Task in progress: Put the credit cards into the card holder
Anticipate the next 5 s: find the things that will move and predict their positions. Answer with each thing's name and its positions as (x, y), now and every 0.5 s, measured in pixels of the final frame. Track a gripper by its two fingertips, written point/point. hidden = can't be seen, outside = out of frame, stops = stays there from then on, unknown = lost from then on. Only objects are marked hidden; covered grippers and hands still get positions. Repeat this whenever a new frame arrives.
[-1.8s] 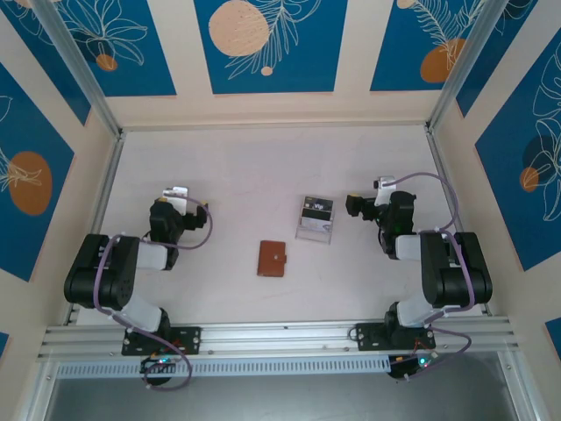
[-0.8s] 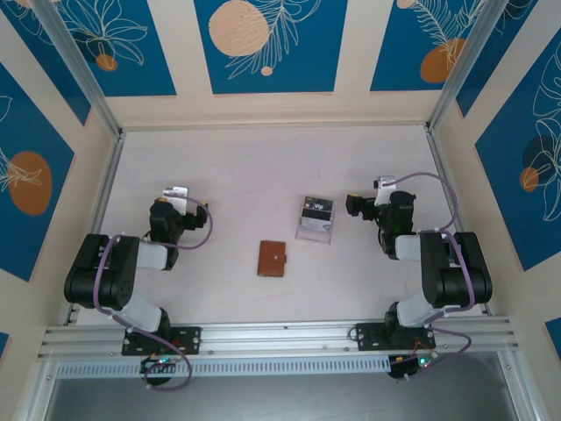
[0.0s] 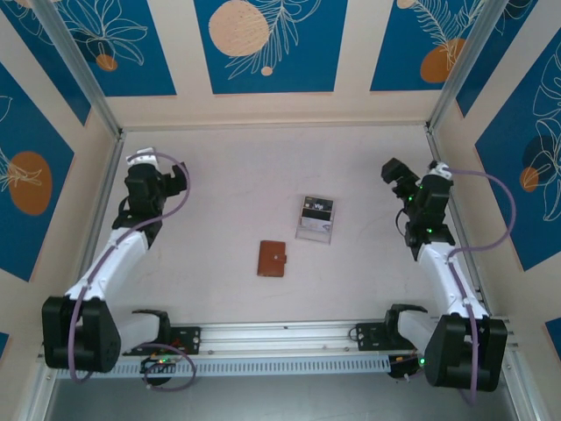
brown leather card holder: (272, 259) (272, 259) (272, 259) (272, 258) (273, 257) (274, 257) (275, 257) (277, 256) (281, 259) (285, 262) (288, 264)
robot's left gripper: (145, 175)/(177, 166) (193, 207)/(219, 202) (245, 259)/(259, 258) (251, 259)/(261, 258) (256, 259)/(263, 258) (258, 259)/(263, 259) (259, 259)/(262, 258) (262, 258)/(263, 258) (267, 257)/(268, 257) (274, 266)/(274, 266) (274, 268)/(275, 268)
robot's right gripper: (392, 163)/(414, 181) (349, 180)/(373, 193) (294, 223)/(311, 221) (276, 251)/(290, 247) (272, 251)/(283, 249) (273, 253)/(285, 251) (275, 252)/(281, 251) (284, 254)/(284, 254) (299, 255)/(300, 255) (313, 258)/(320, 259) (299, 247)/(304, 246)

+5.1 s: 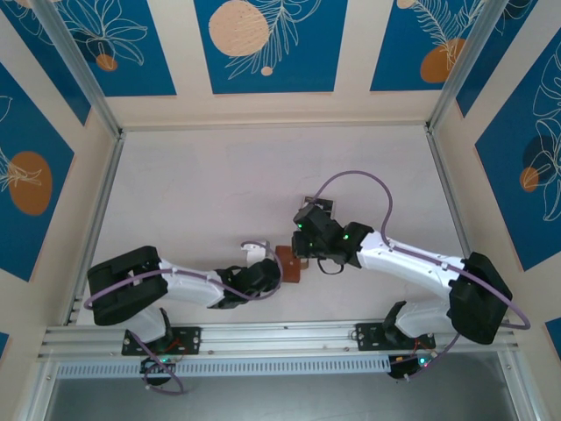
robot's left gripper: (274, 268)/(275, 268) (275, 268)/(275, 268) (274, 269)/(276, 269) (265, 271)/(275, 272) (260, 272)/(260, 272) (264, 275)/(264, 275) (266, 275)/(266, 275) (267, 274)/(267, 274) (269, 273)/(269, 273) (271, 271)/(271, 271) (262, 268)/(267, 269)
robot's right gripper: (296, 244)/(299, 244) (303, 256)/(304, 256) (303, 258)/(307, 259) (297, 257)/(307, 259) (296, 256)/(306, 257) (292, 260)/(302, 261) (286, 262)/(296, 262) (285, 261)/(294, 261) (280, 256)/(289, 255) (278, 257)/(284, 257) (292, 252)/(293, 252)

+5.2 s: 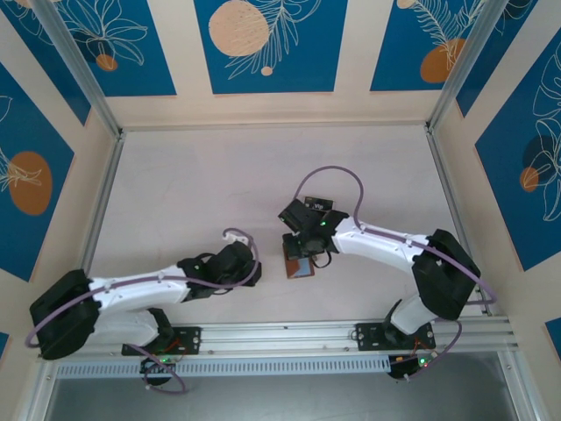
brown leather card holder: (298, 260) (292, 260) (281, 262) (277, 264) (272, 266) (270, 266) (268, 266) (267, 265) (269, 262) stops
robot's left gripper: (251, 267)/(258, 267) (231, 268)/(239, 268) (225, 268)/(233, 268) (233, 273)/(238, 273) (242, 276)/(245, 276) (243, 274)/(246, 274) (230, 270)/(235, 269) (225, 271)/(232, 270) (237, 263)/(239, 263) (240, 268)/(240, 268) (245, 268)/(245, 268)
robot's right gripper: (293, 250)/(294, 250) (273, 257)/(284, 253) (257, 261)/(274, 256) (256, 258)/(270, 256) (255, 261)/(261, 260) (251, 264)/(258, 264) (245, 267)/(255, 267) (240, 267)/(257, 267) (243, 258)/(263, 262) stops

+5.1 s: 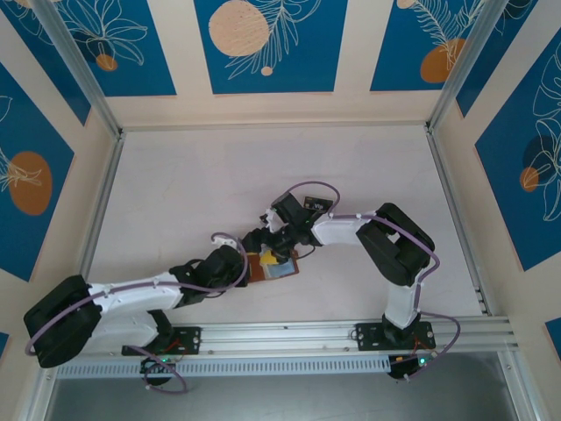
robot's left gripper: (248, 268)/(248, 268) (252, 264)/(252, 264) (254, 267)/(254, 267) (255, 266)/(255, 266) (255, 266)/(255, 266) stops
robot's right gripper: (243, 254)/(261, 261) (245, 254)/(263, 259) (266, 247)/(284, 249) (276, 254)/(291, 251) (277, 253)/(292, 248) (277, 253)/(282, 251) (271, 258)/(283, 256) (265, 253)/(278, 254) (270, 239)/(285, 238) (281, 243)/(294, 240) (283, 243)/(295, 239)

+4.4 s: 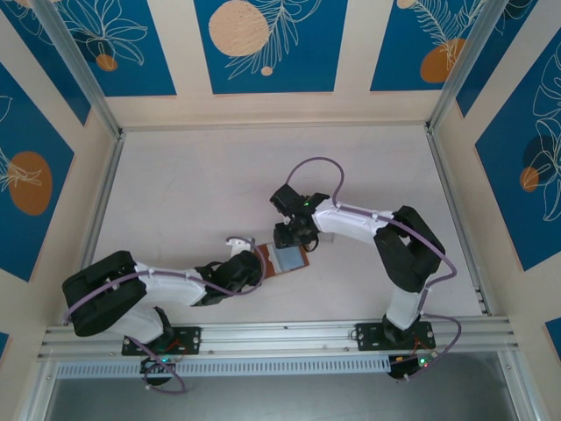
brown leather card holder: (278, 256) (279, 256) (279, 256) (276, 258) (271, 260) (266, 262) stops
robot's left gripper: (258, 264)/(258, 264) (259, 264)/(259, 264) (259, 264)/(259, 264) (261, 262)/(261, 262) (259, 263)/(260, 264) (239, 271)/(250, 271) (228, 273)/(237, 274) (232, 277)/(237, 277) (232, 274)/(241, 274) (226, 274)/(242, 275) (233, 267)/(249, 267)
robot's right gripper: (281, 243)/(294, 240) (283, 243)/(295, 239) (284, 243)/(286, 243) (273, 246)/(279, 245) (262, 255)/(277, 255) (255, 251)/(274, 252) (253, 253)/(271, 254) (246, 256)/(265, 256) (238, 259)/(257, 260) (236, 256)/(255, 258) (238, 253)/(257, 257)

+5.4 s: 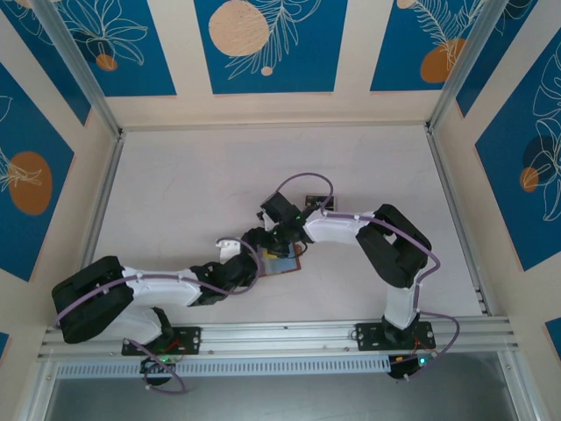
clear plastic card stand: (320, 217) (320, 217) (317, 216) (310, 214) (298, 205) (295, 201) stops
black VIP credit card: hidden (320, 212) (320, 212) hidden hidden (297, 197) (297, 197) (297, 197) (297, 197) (297, 197) (292, 189)
robot's right gripper: (243, 252)/(264, 254) (288, 218)/(311, 220) (319, 225)/(346, 233) (302, 228)/(329, 236) (280, 215)/(306, 222) (282, 205)/(296, 204) (285, 202)/(294, 200) (285, 205)/(293, 202) (283, 206)/(289, 204) (285, 206)/(287, 206) (290, 186)/(291, 186)

